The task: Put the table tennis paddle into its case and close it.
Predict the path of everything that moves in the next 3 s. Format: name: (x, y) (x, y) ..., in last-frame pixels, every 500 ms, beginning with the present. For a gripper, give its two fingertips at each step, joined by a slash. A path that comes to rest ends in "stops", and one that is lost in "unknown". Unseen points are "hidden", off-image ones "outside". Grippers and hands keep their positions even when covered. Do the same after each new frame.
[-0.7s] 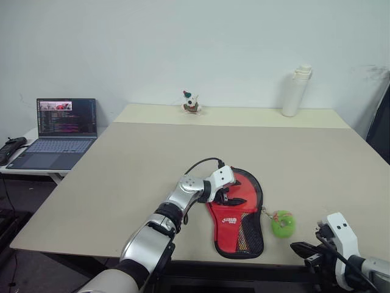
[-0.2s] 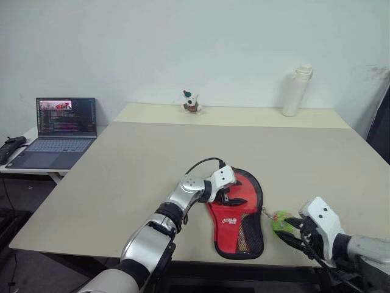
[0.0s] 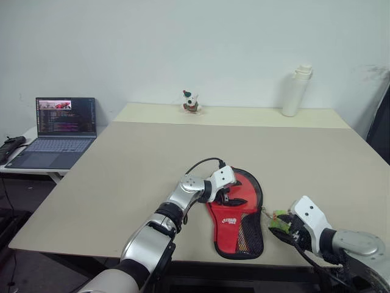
green plush zipper charm: (282, 223) (281, 222) (281, 230) (275, 270) (255, 287) (238, 283) (238, 280)
left gripper: (242, 184)/(248, 201) (242, 184)/(248, 202) (246, 186)/(252, 204) (248, 187)/(254, 205) (249, 187)/(255, 206) (229, 186)/(234, 204) (200, 182)/(205, 200)
right gripper: (277, 216)/(268, 228) (275, 221)/(269, 229) (276, 236)/(273, 241) (270, 272)/(266, 278) (263, 286)/(259, 292) (265, 225)/(259, 235) (269, 177)/(263, 188)

